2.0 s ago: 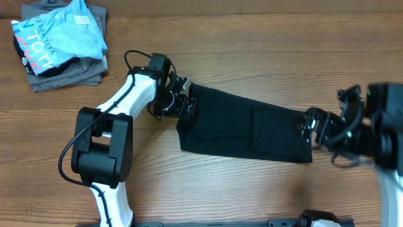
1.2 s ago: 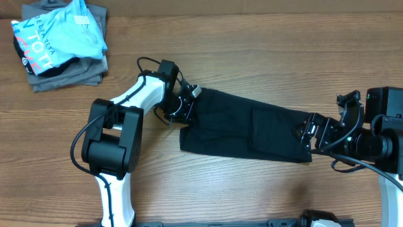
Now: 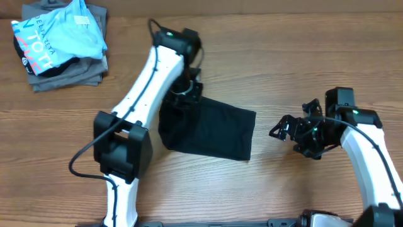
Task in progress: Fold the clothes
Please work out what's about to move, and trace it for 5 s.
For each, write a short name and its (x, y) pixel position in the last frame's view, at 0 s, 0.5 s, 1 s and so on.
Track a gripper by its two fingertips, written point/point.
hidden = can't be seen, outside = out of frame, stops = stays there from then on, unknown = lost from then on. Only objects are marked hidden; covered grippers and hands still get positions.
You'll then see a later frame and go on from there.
black garment with white label: (205, 128) (222, 132) (226, 132) (231, 132) (238, 132) (249, 130) (249, 129) (248, 129) (248, 129) (248, 128) (254, 128)
robot's left gripper: (188, 113)/(188, 113) (218, 122)/(218, 122) (224, 122)/(224, 122) (240, 118)/(240, 118) (239, 116)/(245, 117) (255, 117)/(271, 124) (257, 117)/(264, 119) (170, 92)/(193, 89) (167, 104)/(190, 102) stops
robot's right gripper: (270, 135)/(293, 148) (260, 131)/(282, 142) (247, 136)/(267, 145) (246, 135)/(266, 145) (249, 136)/(269, 147) (275, 113)/(296, 129) (300, 104)/(319, 125) (261, 116)/(286, 126) (254, 129)/(273, 135) (264, 136)/(264, 136) (274, 130)/(274, 130)

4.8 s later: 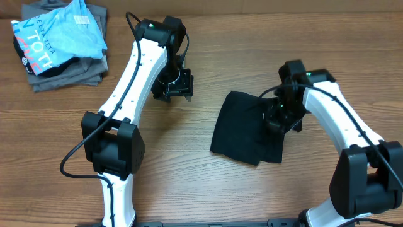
black garment with white label: (249, 127) (262, 129) (278, 127) (278, 127) (279, 127) (282, 127) (291, 127) (298, 136) stops
robot's left gripper: (170, 102)/(189, 100) (169, 102)/(190, 100) (169, 101)/(191, 99) (169, 101)/(191, 99) (169, 101)/(191, 99) (170, 101)/(192, 99) (170, 101)/(192, 99) (171, 101)/(192, 99) (219, 110)/(240, 117) (251, 131)/(274, 153) (278, 132)/(293, 162)
robot's right gripper: (269, 131)/(270, 131) (284, 129)/(284, 129) (303, 119)/(309, 122) (313, 116)/(321, 122) (279, 99)/(295, 106) (297, 106)/(298, 106) (312, 119)/(315, 120) (320, 137)/(330, 143) (314, 90)/(340, 112) (339, 82)/(355, 109) (354, 85)/(366, 113)

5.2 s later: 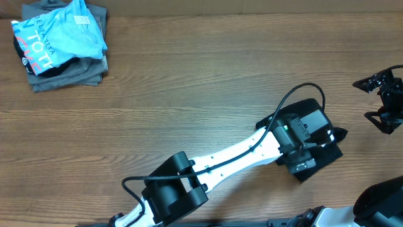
black garment with white label: (300, 138) (300, 138) (300, 138) (286, 126) (222, 86) (158, 78) (153, 81) stops
robot's left gripper: (287, 128)/(302, 158) (296, 105)/(296, 105) (297, 125)/(297, 125) (281, 118)/(284, 119) (202, 80)/(206, 79) (143, 80)/(143, 80) (137, 80)/(155, 76) (79, 88)/(111, 73) (58, 115)/(87, 96) (64, 121)/(92, 102) (66, 120)/(94, 101)
robot's right gripper: (353, 86)/(366, 114) (351, 88)/(365, 115) (352, 88)/(365, 115) (351, 89)/(365, 116) (350, 90)/(364, 117) (350, 90)/(365, 116) (310, 80)/(329, 98) (220, 64)/(239, 69) (168, 84)/(182, 85) (162, 88)/(176, 88) (163, 90)/(175, 91)

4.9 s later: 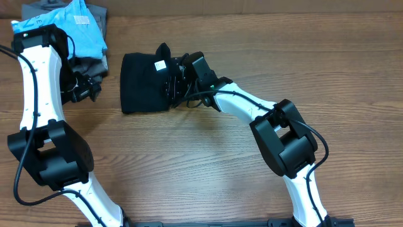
black garment with white label: (153, 81) (156, 81) (158, 81) (162, 81) (162, 81) (162, 81) (159, 77) (144, 61) (128, 44) (84, 30) (64, 34)
robot's left gripper: (65, 120)/(94, 102) (67, 119)/(96, 100) (67, 118)/(96, 100) (73, 117)/(102, 99) (122, 113)/(146, 100) (131, 97)/(153, 87) (141, 89)/(152, 83) (146, 81)/(147, 80) (114, 39)/(115, 39) (67, 23)/(69, 23) (39, 29)/(41, 29)
robot's right gripper: (162, 89)/(175, 90) (170, 91)/(170, 91) (182, 80)/(182, 80) (193, 87)/(219, 91) (222, 61)/(249, 70) (240, 67)/(267, 77) (239, 67)/(266, 77) (242, 73)/(270, 82) (243, 77)/(271, 87) (246, 81)/(275, 90) (247, 82)/(276, 91)

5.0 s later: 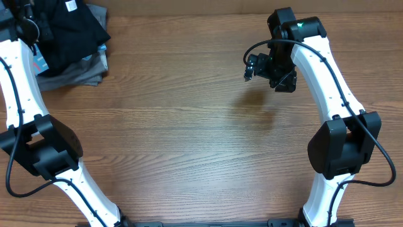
black garment with white label: (64, 34) (61, 35) (57, 36) stops
robot's left gripper: (39, 29)/(41, 29) (28, 42)/(36, 39) (3, 46)/(31, 33) (20, 2)/(20, 2) (49, 27)/(52, 26) (34, 18)/(62, 6) (12, 7)/outside (40, 73)/(80, 58) (65, 139)/(109, 132) (85, 159)/(124, 153) (85, 159)/(124, 153)
robot's right gripper: (247, 82)/(276, 91) (249, 90)/(279, 98) (244, 92)/(274, 98) (243, 94)/(274, 100) (244, 99)/(275, 104) (235, 99)/(266, 104) (235, 98)/(270, 101) (266, 135)/(305, 133) (269, 144)/(300, 144) (262, 139)/(293, 140) (261, 139)/(293, 140)

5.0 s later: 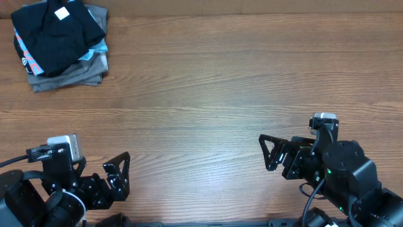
robot's left gripper: (85, 159)/(124, 153) (85, 159)/(125, 153) (85, 160)/(125, 153) (86, 160)/(125, 153) (86, 160)/(125, 153) (86, 160)/(125, 153) (87, 159)/(126, 153) (104, 130)/(144, 141) (114, 124)/(149, 133) (102, 135)/(133, 130) (100, 137)/(132, 131)
robot's right gripper: (261, 139)/(293, 140) (292, 133)/(322, 141) (286, 125)/(316, 126) (298, 124)/(328, 126) (300, 126)/(330, 130) stops

